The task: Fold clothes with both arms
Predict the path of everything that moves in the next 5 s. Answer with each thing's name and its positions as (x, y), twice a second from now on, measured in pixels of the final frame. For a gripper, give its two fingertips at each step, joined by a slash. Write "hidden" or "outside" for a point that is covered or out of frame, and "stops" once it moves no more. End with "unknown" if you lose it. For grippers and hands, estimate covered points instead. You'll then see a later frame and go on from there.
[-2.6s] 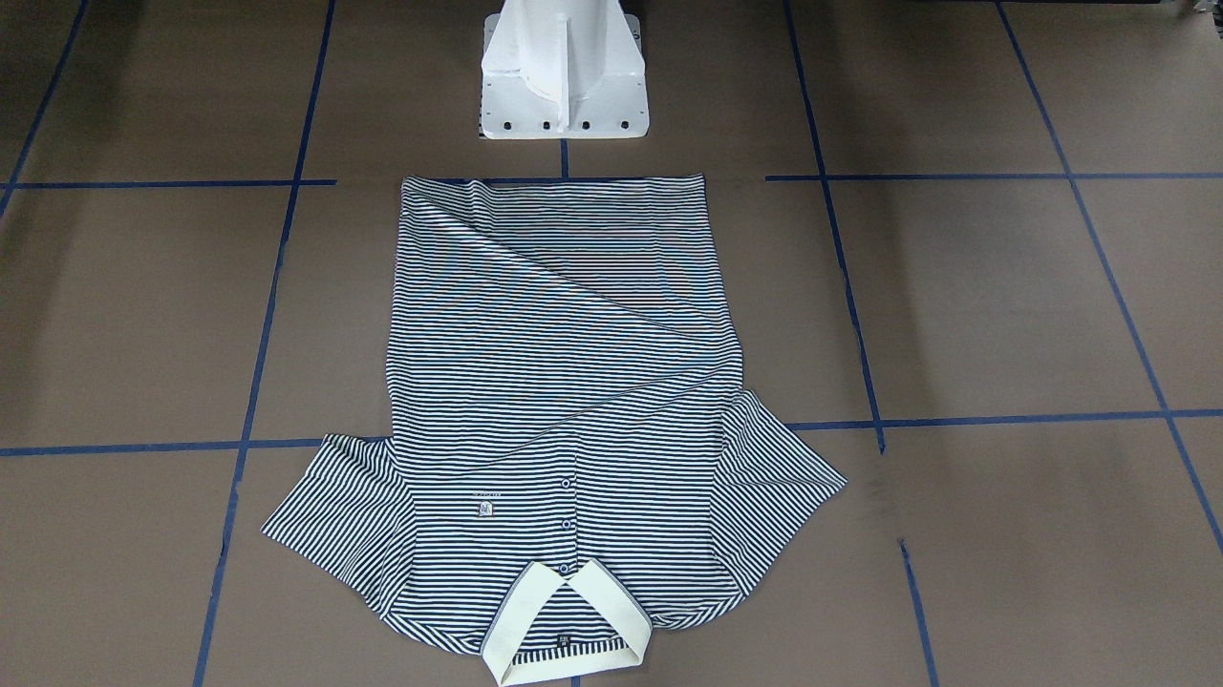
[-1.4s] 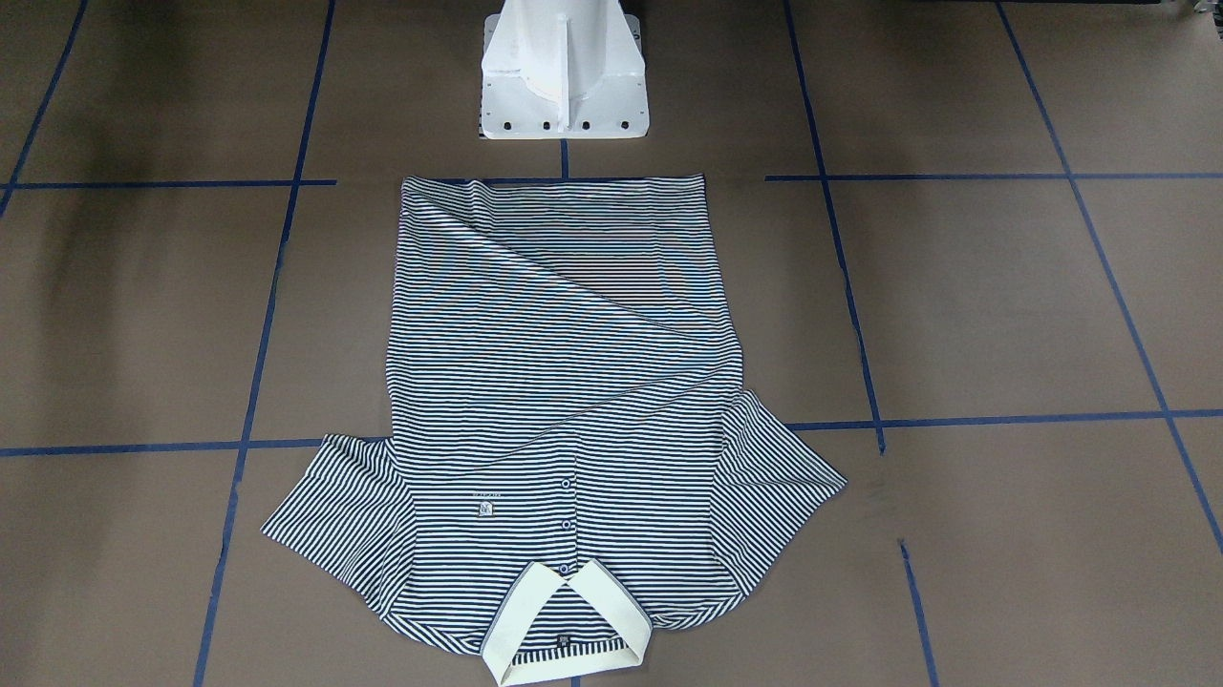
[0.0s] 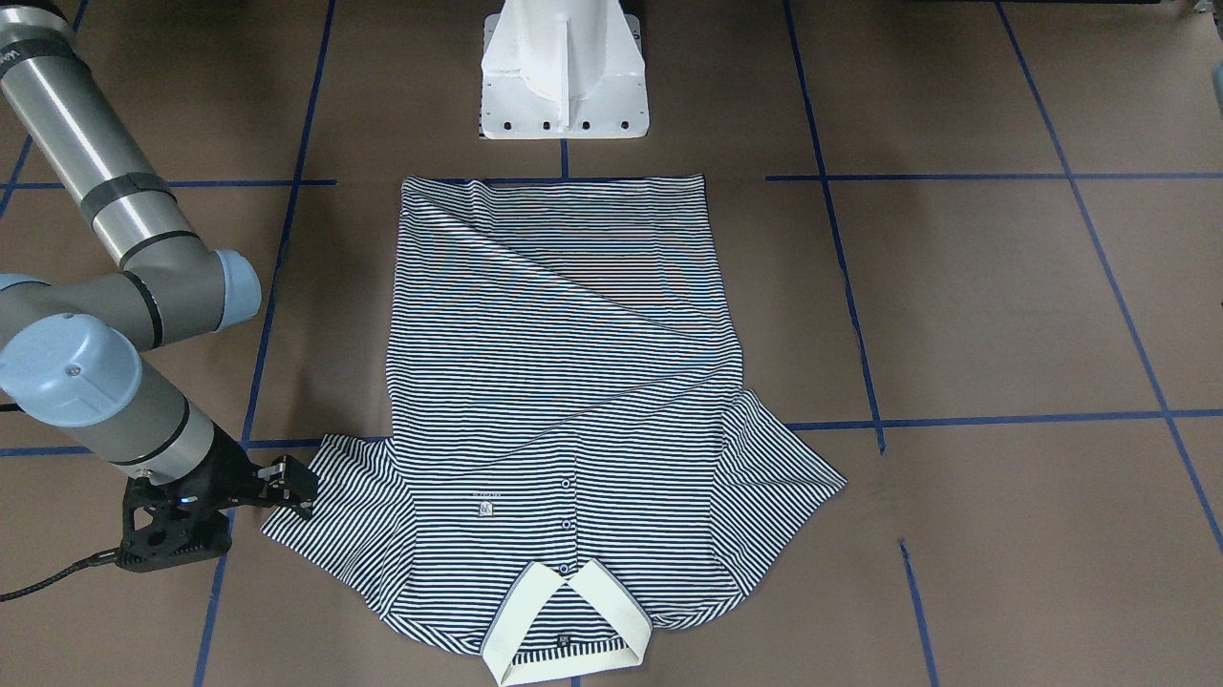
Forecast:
robot's left gripper: outside outside outside outside outside outside outside outside outside/(1191, 344) (1064, 397)/(989, 399) (920, 444)/(856, 461)
robot's right gripper: (317, 519)/(239, 535) (317, 526)/(241, 541) (317, 522)/(249, 535) (306, 528)/(279, 533) (315, 527)/(312, 528) (417, 467)/(415, 468) (494, 502)/(492, 502) (503, 534)/(498, 535) (546, 518)/(488, 527) (494, 435)/(413, 440) (353, 337)/(267, 350)

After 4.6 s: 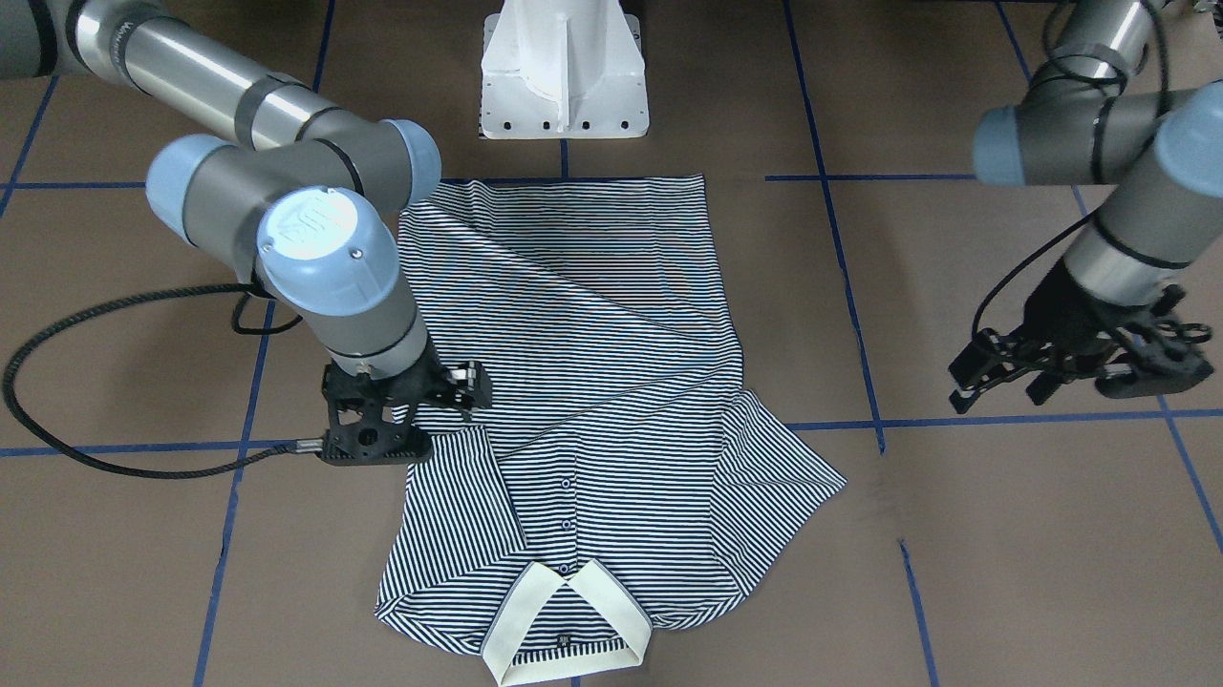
robot's left gripper: (1033, 401)/(961, 407) (909, 452)/(846, 469) (861, 474)/(801, 492) (861, 476)/(801, 490) (857, 477)/(802, 490) (856, 478)/(802, 491) (847, 483)/(805, 492) (810, 489)/(809, 489) (745, 475)/(744, 475) (659, 501)/(657, 502) (648, 497)/(617, 507)
robot's right gripper: (474, 420)/(393, 424) (342, 330)/(256, 343) (329, 315)/(244, 330) (335, 314)/(250, 328) (335, 314)/(250, 328) (335, 315)/(249, 329) (335, 315)/(249, 329) (334, 316)/(249, 330) stops

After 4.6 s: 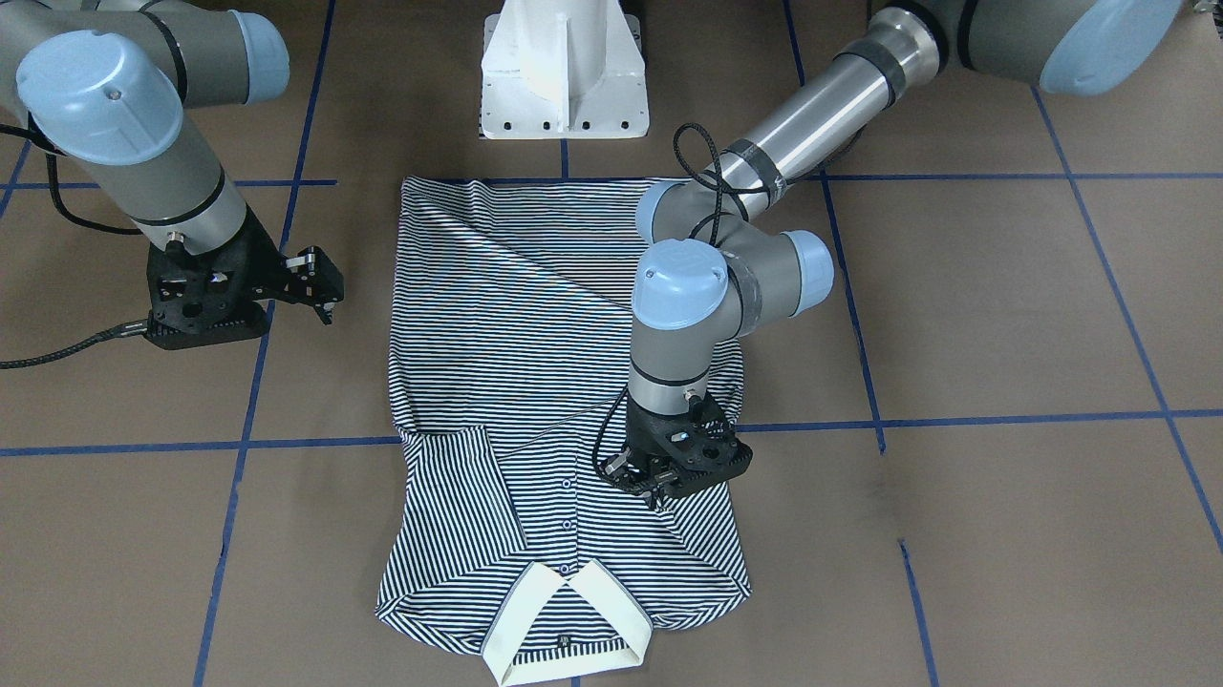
robot's left gripper: (654, 502)/(653, 503) (648, 495)/(610, 505) (682, 437)/(612, 448) (736, 335)/(665, 340) (758, 301)/(688, 305) (755, 298)/(685, 302) (748, 296)/(679, 299) (747, 295)/(677, 298) (745, 295)/(676, 297) (733, 283)/(666, 286) (695, 182)/(640, 198)
robot's right gripper: (328, 318)/(243, 331) (326, 319)/(241, 332) (344, 302)/(264, 311) (417, 247)/(351, 250) (456, 205)/(398, 202) (442, 193)/(384, 190) (441, 186)/(384, 183) (433, 186)/(398, 184) (419, 184)/(415, 184) stops

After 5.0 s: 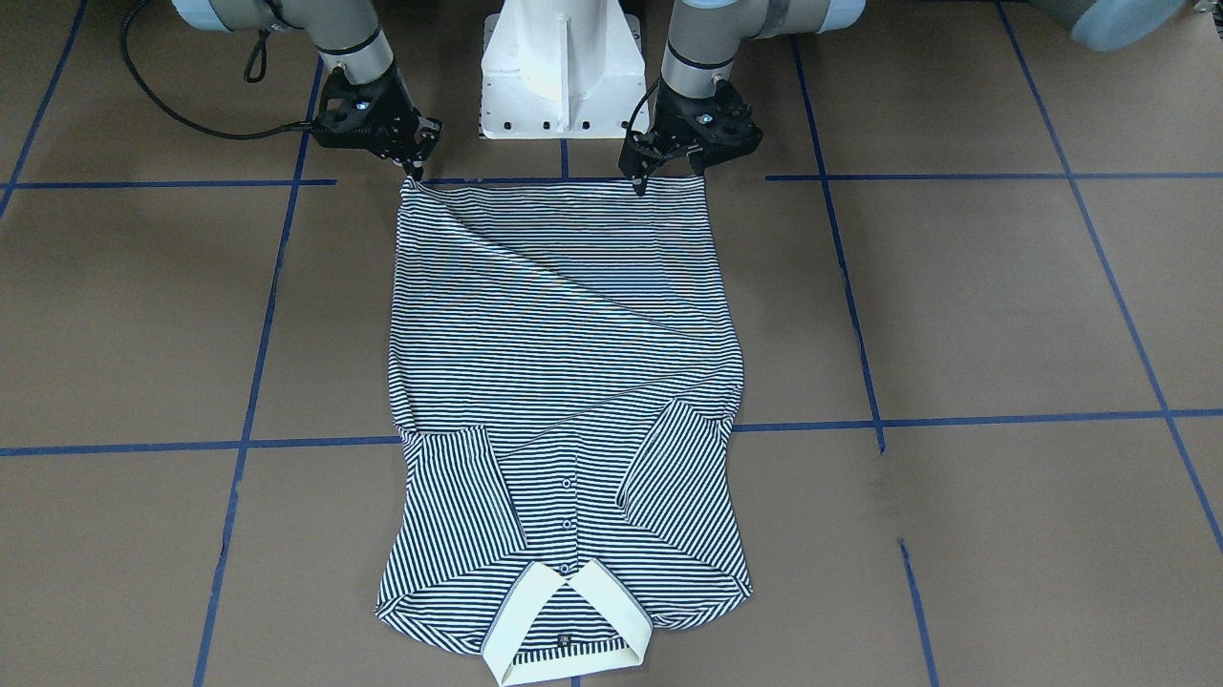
striped polo shirt: (564, 424) (564, 424) (564, 424) (564, 424) (564, 423) (564, 422) (563, 417) (559, 399) (563, 383) (569, 367) (575, 351)
robot's left gripper: (695, 182)/(640, 198) (712, 155)/(665, 179) (711, 159)/(666, 183) (715, 168)/(672, 192) (714, 175)/(676, 196) (695, 187)/(692, 189) (685, 173)/(684, 174) (679, 126)/(677, 127) (680, 58)/(678, 59) (691, 77)/(690, 78) (721, 137)/(719, 137)
robot's right gripper: (418, 179)/(417, 179) (422, 179)/(421, 179) (420, 181)/(420, 181) (420, 180)/(419, 180) (419, 180)/(418, 180) (419, 180)/(418, 180) (411, 173)/(410, 173) (381, 134)/(380, 134) (399, 85)/(398, 85) (394, 111)/(393, 111) (385, 223)/(383, 224)

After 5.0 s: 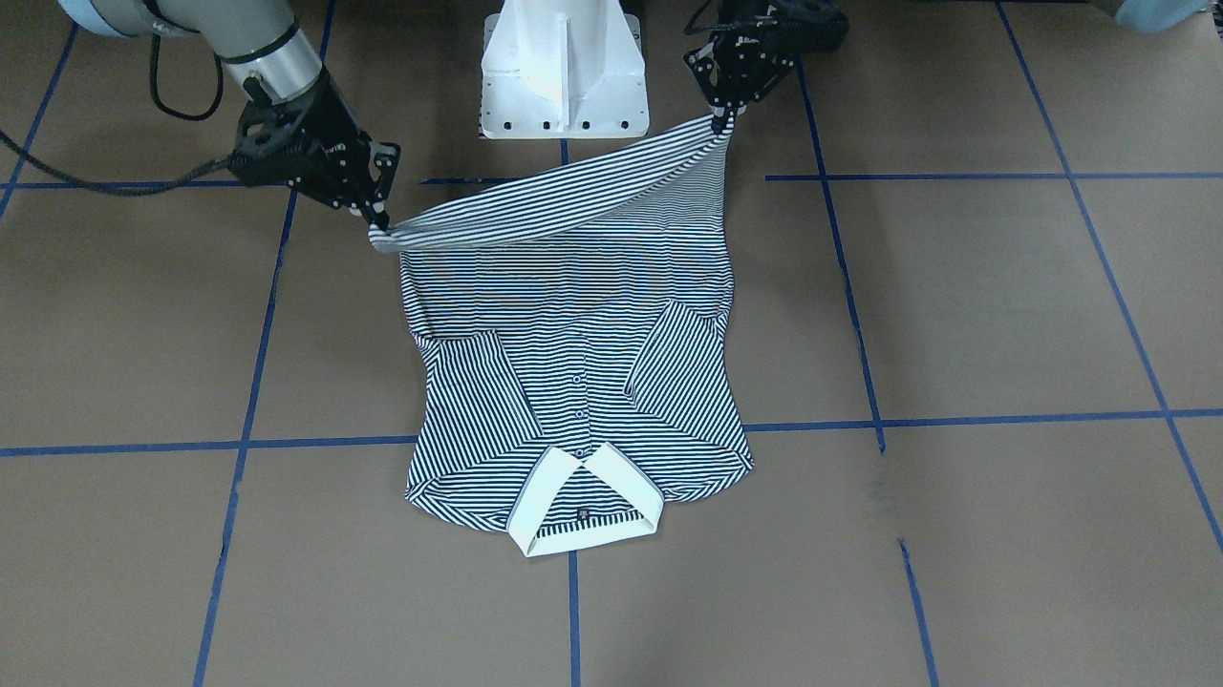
striped polo shirt: (575, 351) (576, 373) (577, 394) (577, 407) stops
robot's left gripper: (721, 137)/(719, 137) (744, 278)/(742, 279) (767, 390)/(765, 391) (773, 442)/(771, 442) (768, 446)/(766, 447) (766, 445)/(752, 449) (782, 433)/(729, 447) (768, 405)/(705, 417) (764, 399)/(701, 412) stops
robot's right gripper: (385, 223)/(383, 224) (383, 367)/(382, 367) (402, 453)/(401, 453) (403, 496)/(402, 496) (407, 508)/(405, 508) (410, 504)/(405, 504) (442, 481)/(383, 486) (436, 396)/(369, 403) (426, 334)/(364, 342) (436, 317)/(376, 325) (434, 317)/(390, 323)

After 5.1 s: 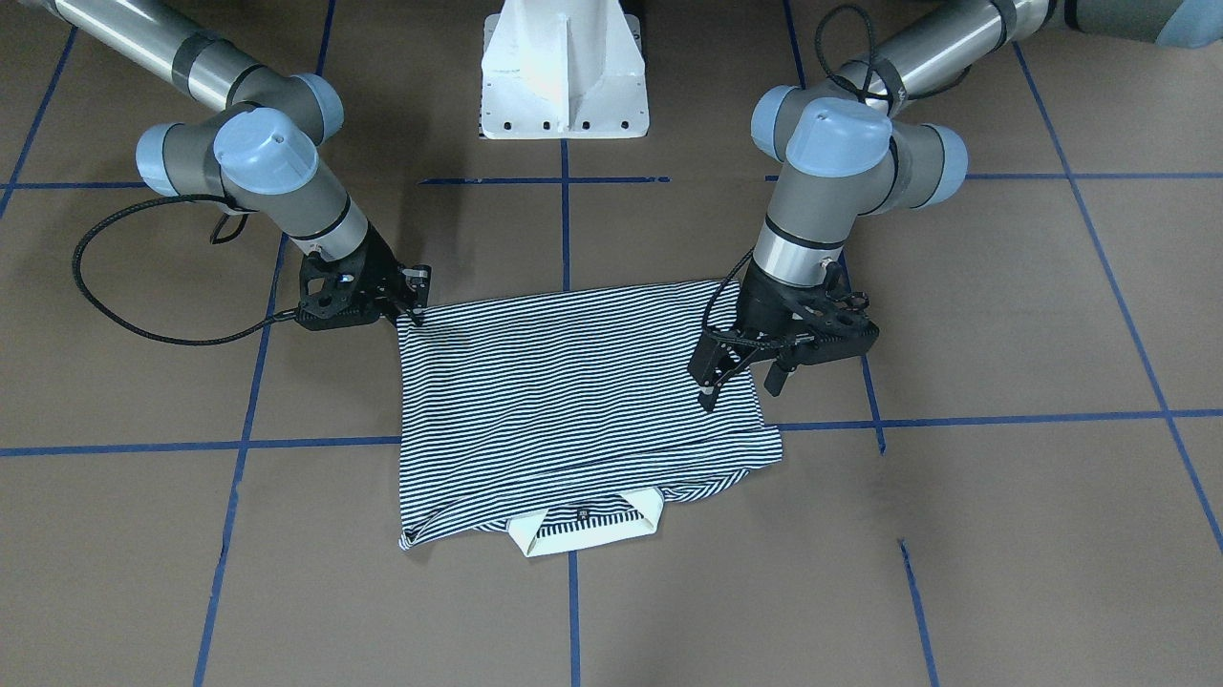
striped polo shirt: (579, 408) (529, 356) (479, 303) (436, 257) (434, 254) (434, 254) (434, 254) (434, 254) (434, 254) (450, 266) (486, 296)
robot's left gripper: (767, 395)/(706, 408) (765, 392)/(703, 404) (759, 386)/(697, 397) (754, 382)/(691, 392) (695, 300)/(635, 312) (650, 212)/(599, 231) (642, 207)/(595, 228) (639, 215)/(596, 234) (624, 226)/(608, 233) (622, 240)/(620, 240) (662, 305)/(661, 306)
robot's right gripper: (427, 320)/(397, 324) (404, 318)/(402, 318) (346, 227)/(344, 227) (350, 117)/(347, 118) (382, 115)/(343, 122) (391, 130)/(333, 143) (388, 134)/(331, 147) stops

